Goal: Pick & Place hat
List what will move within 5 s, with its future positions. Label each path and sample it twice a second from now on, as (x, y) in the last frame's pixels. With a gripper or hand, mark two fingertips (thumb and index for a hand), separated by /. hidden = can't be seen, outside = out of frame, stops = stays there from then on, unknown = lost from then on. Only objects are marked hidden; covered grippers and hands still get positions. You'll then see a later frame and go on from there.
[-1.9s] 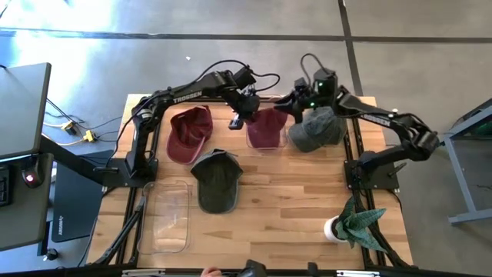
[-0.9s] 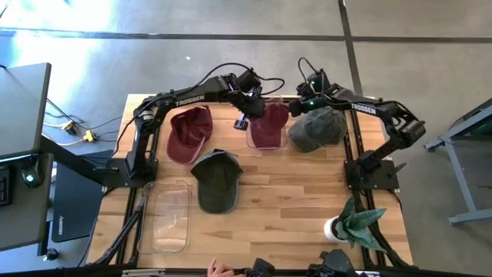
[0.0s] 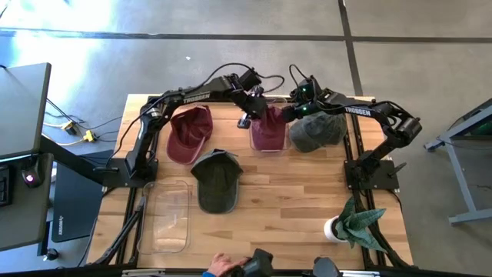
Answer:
human hand: (247, 262)/(221, 254) (224, 267)/(214, 260) (225, 266)/(218, 260) (240, 257)/(221, 255) outside outside outside outside outside outside outside
robot's left gripper: (263, 115)/(261, 118) (255, 106)/(253, 115) (255, 114)/(255, 114) (262, 111)/(262, 111) (254, 110)/(254, 110) (246, 91)/(246, 91) (241, 94)/(241, 94) (237, 104)/(237, 104) (236, 157)/(236, 157) (240, 192)/(252, 200) (234, 195)/(247, 205)
robot's right gripper: (281, 116)/(281, 116) (281, 116)/(281, 116) (281, 116)/(281, 116) (281, 117)/(281, 117) (283, 112)/(285, 112) (271, 118)/(271, 117) (275, 108)/(275, 108) (289, 95)/(289, 95) (298, 121)/(298, 121) (304, 128)/(304, 128) (308, 126)/(308, 126)

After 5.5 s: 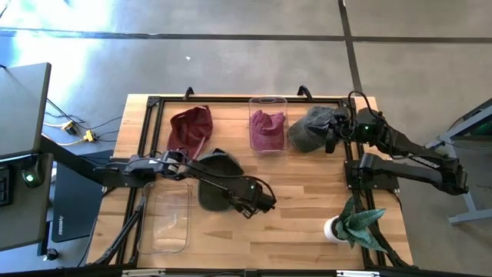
dark olive green cap: (218, 180) (249, 180) (268, 187) (262, 185) (254, 182) (252, 182) (252, 182) (252, 182) (253, 192) (244, 193) (237, 192)
robot's left gripper: (227, 195)/(234, 201) (237, 191)/(237, 192) (248, 191)/(248, 191) (229, 189)/(228, 192) (225, 189)/(225, 196) (220, 198)/(225, 201) (221, 199)/(227, 198) (221, 194)/(232, 191) (227, 184)/(229, 184) (223, 177)/(224, 177) (223, 170)/(225, 173)
robot's right gripper: (308, 127)/(308, 127) (309, 123)/(309, 123) (309, 125)/(309, 125) (301, 139)/(301, 139) (292, 144)/(292, 144) (292, 144)/(292, 144) (291, 143)/(291, 143) (290, 145)/(290, 144) (289, 144)/(289, 144) (285, 149)/(285, 149) (262, 162)/(262, 162)

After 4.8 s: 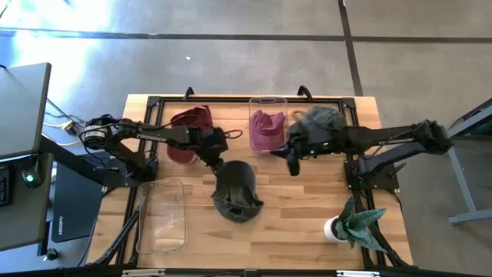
dark olive green cap: (237, 192) (238, 193) (238, 193) (238, 194) (240, 194) (247, 186) (247, 186) (244, 185) stops
robot's left gripper: (224, 170)/(225, 171) (216, 163)/(219, 168) (204, 183)/(202, 190) (205, 195)/(205, 203) (204, 183)/(204, 185) (214, 184)/(215, 184) (238, 201)/(238, 202) (232, 202)/(233, 202) (219, 196)/(219, 197) (209, 201)/(218, 205) (218, 189)/(223, 190)
robot's right gripper: (270, 153)/(270, 153) (258, 193)/(259, 188) (257, 209)/(254, 200) (253, 213)/(252, 211) (248, 201)/(248, 200) (256, 187)/(257, 186) (257, 185)/(259, 182) (269, 192)/(271, 189) (271, 194)/(273, 191) (266, 202)/(269, 196) (258, 195)/(259, 193)

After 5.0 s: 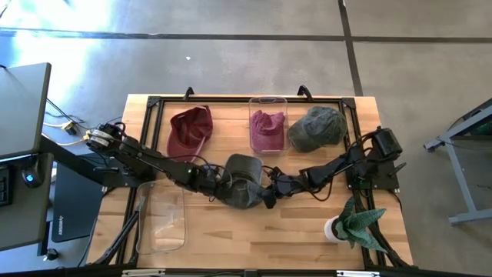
dark olive green cap: (241, 182) (244, 181) (246, 180) (248, 180) (251, 182) (257, 186) (257, 187) (260, 189) (263, 190) (268, 187) (273, 185)
robot's left gripper: (218, 189)/(223, 190) (234, 179)/(235, 179) (224, 188)/(224, 189) (219, 191)/(226, 195) (253, 198)/(254, 198) (246, 205)/(246, 205) (247, 207)/(247, 207) (261, 203)/(261, 203) (261, 208)/(261, 208) (250, 205)/(250, 205) (234, 201)/(234, 201)
robot's right gripper: (258, 195)/(259, 193) (257, 185)/(257, 185) (265, 186)/(266, 186) (265, 186)/(265, 186) (273, 191)/(274, 191) (275, 189)/(275, 189) (276, 189)/(276, 188) (276, 192)/(276, 192) (280, 194)/(281, 193) (289, 190)/(292, 186) (276, 188)/(277, 186)

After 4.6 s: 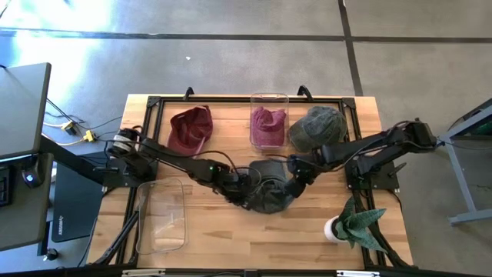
robot's left gripper: (245, 204)/(245, 204) (233, 199)/(233, 199) (227, 187)/(227, 187) (236, 181)/(238, 182) (245, 173)/(250, 174) (255, 183)/(258, 184) (258, 184)/(258, 184) (259, 187)/(259, 187) stops
robot's right gripper: (293, 190)/(297, 186) (276, 186)/(276, 185) (275, 177)/(276, 177) (275, 201)/(275, 201) (273, 199)/(273, 199) (274, 201)/(274, 201) (273, 200)/(273, 200) (268, 193)/(268, 193) (264, 199)/(264, 199) (264, 202)/(264, 202) (262, 197)/(262, 197)

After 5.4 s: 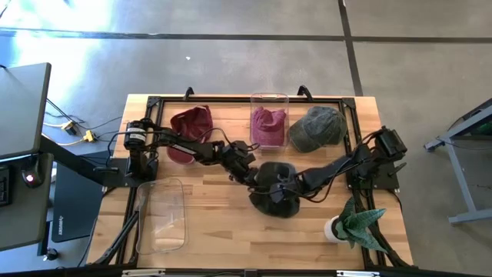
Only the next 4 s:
dark olive green cap: (274, 190) (274, 195) (274, 195) (274, 195) (272, 195) (269, 196) (266, 197) stops
robot's left gripper: (258, 190)/(258, 190) (257, 193)/(257, 193) (257, 193)/(257, 193) (257, 193)/(257, 193) (256, 192)/(256, 192) (253, 192)/(253, 192) (249, 188)/(252, 189) (242, 173)/(245, 178) (235, 214)/(227, 222)
robot's right gripper: (262, 187)/(262, 187) (267, 187)/(267, 187) (271, 195)/(271, 195) (275, 190)/(275, 190) (271, 200)/(271, 200) (277, 186)/(277, 186) (281, 179)/(281, 179) (284, 184)/(284, 184) (289, 186)/(289, 186)

